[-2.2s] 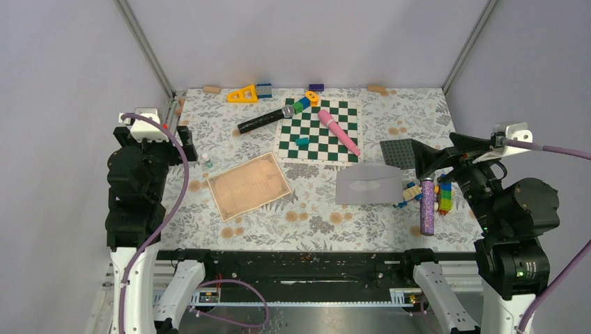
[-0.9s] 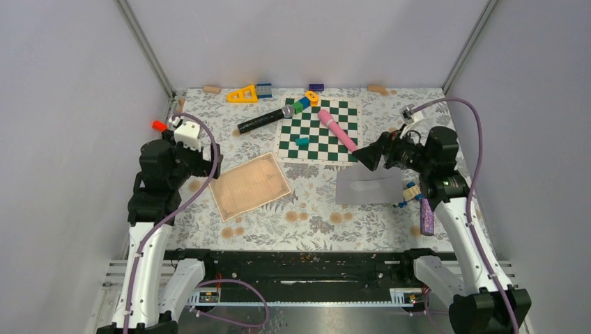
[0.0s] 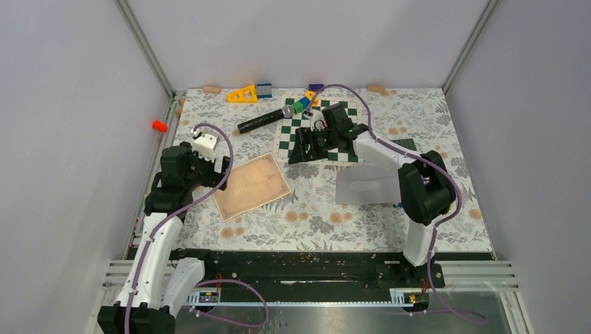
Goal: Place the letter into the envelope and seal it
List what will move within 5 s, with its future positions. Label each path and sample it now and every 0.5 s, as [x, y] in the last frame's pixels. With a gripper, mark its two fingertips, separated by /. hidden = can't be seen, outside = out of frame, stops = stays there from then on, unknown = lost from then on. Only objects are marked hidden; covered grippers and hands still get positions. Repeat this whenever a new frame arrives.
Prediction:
robot's right gripper: [289, 162]/[304, 160] [288, 170]/[302, 171] [286, 176]/[301, 177] [285, 177]/[300, 179] [283, 178]/[298, 181] [280, 179]/[294, 182] [278, 180]/[291, 184] [276, 180]/[288, 185] [276, 182]/[286, 187] [275, 184]/[283, 189] [277, 190]/[280, 192]

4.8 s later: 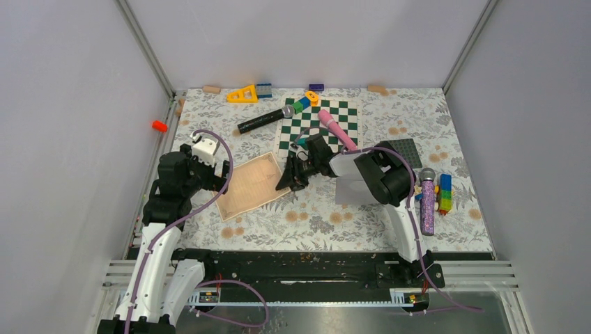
tan paper letter: [249, 186] [250, 186] [258, 178] [296, 140] [320, 132] [331, 161] [330, 173] [327, 161] [325, 158] [322, 154] [318, 156]
robot's left gripper: [204, 162]/[231, 173] [205, 163]/[231, 174] [206, 164]/[232, 175] [206, 132]/[233, 146] [238, 109]/[261, 127] [282, 129]/[294, 153] [290, 146]/[297, 172] [297, 156]/[302, 180] [301, 160]/[303, 169] [301, 154]/[301, 155] [303, 157]/[303, 157]
robot's right gripper: [277, 189]/[281, 192] [279, 192]/[280, 193] [282, 182]/[282, 182] [307, 154]/[307, 154] [351, 149]/[351, 149] [377, 161]/[377, 161] [375, 154]/[375, 154] [371, 145]/[371, 145] [370, 144]/[370, 144] [370, 143]/[370, 143] [361, 167]/[371, 138]

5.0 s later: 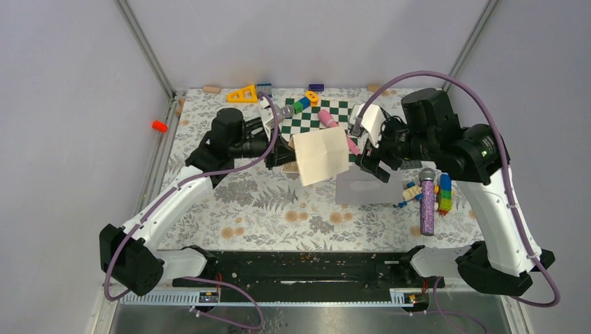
tan paper letter: [319, 155] [308, 174] [307, 197] [310, 201] [311, 201] [312, 200] [313, 200] [313, 199] [314, 196] [320, 190] [321, 188]
robot's left gripper: [303, 157]/[303, 157] [299, 176]/[299, 176] [299, 199]/[299, 199] [299, 201]/[299, 201] [300, 196]/[299, 205] [287, 155]/[289, 185] [309, 164]/[309, 188] [315, 175]/[315, 184] [314, 168]/[315, 187] [311, 170]/[312, 180] [310, 169]/[311, 182]
robot's right gripper: [361, 167]/[371, 138] [349, 187]/[353, 158] [329, 203]/[328, 177] [322, 201]/[321, 193] [323, 200]/[323, 200] [323, 199]/[323, 199] [322, 196]/[322, 196] [322, 192]/[322, 192] [322, 190]/[322, 190] [324, 188]/[324, 188] [326, 188]/[326, 188]

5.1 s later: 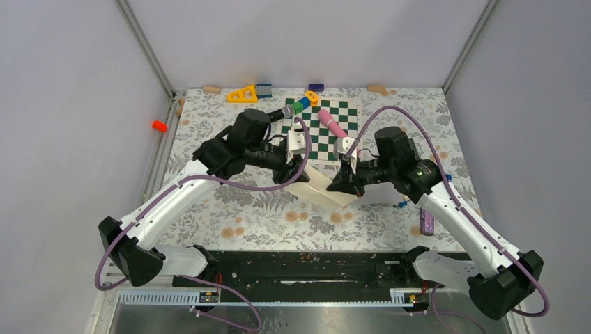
tan paper letter: [320, 187] [320, 187] [309, 184] [309, 189] [311, 190] stops
robot's left gripper: [310, 172]/[310, 179] [310, 178]/[310, 178] [310, 180]/[310, 180] [314, 185]/[314, 185] stops
robot's right gripper: [327, 188]/[327, 188] [327, 188]/[327, 187] [321, 191]/[324, 171] [320, 183]/[321, 172] [323, 191]/[324, 177] [327, 195]/[328, 178] [331, 198]/[331, 181] [336, 199]/[337, 182] [344, 202]/[345, 185] [350, 209]/[349, 183] [342, 199]/[343, 178]

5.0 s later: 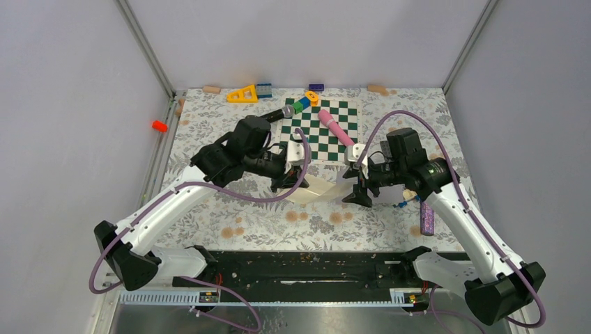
tan paper letter: [315, 189] [318, 190] [323, 191] [329, 191] [330, 185] [330, 187] [330, 195] [330, 202] [332, 201] [335, 197] [338, 201]
robot's left gripper: [310, 186]/[310, 186] [311, 187]/[311, 187] [310, 170]/[311, 200] [300, 152]/[306, 183] [318, 175]/[318, 203] [319, 189]/[319, 196] [320, 192]/[320, 192] [317, 203]/[317, 203] [318, 208]/[318, 208] [320, 201]/[320, 201] [320, 194]/[320, 203]
robot's right gripper: [342, 199]/[343, 178] [340, 194]/[340, 193] [339, 198]/[339, 198] [337, 189]/[337, 189] [336, 176]/[336, 176] [336, 175]/[336, 175] [338, 187]/[339, 174] [345, 200]/[345, 171] [340, 202]/[335, 178] [339, 205]/[335, 189] [339, 199]/[339, 199]

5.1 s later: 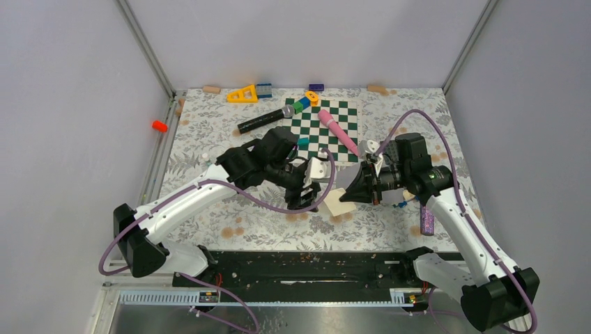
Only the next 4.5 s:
robot's left gripper: [321, 192]/[318, 210] [323, 194]/[322, 207] [325, 202]/[325, 204] [328, 201]/[328, 201] [328, 197]/[328, 198] [326, 196]/[326, 198] [329, 180]/[332, 200] [335, 179]/[338, 191] [340, 183]/[340, 184] [337, 175]/[340, 192]
robot's right gripper: [339, 198]/[339, 198] [340, 196]/[340, 196] [340, 196]/[340, 196] [340, 197]/[340, 197] [341, 210]/[341, 189] [342, 201]/[342, 201] stops

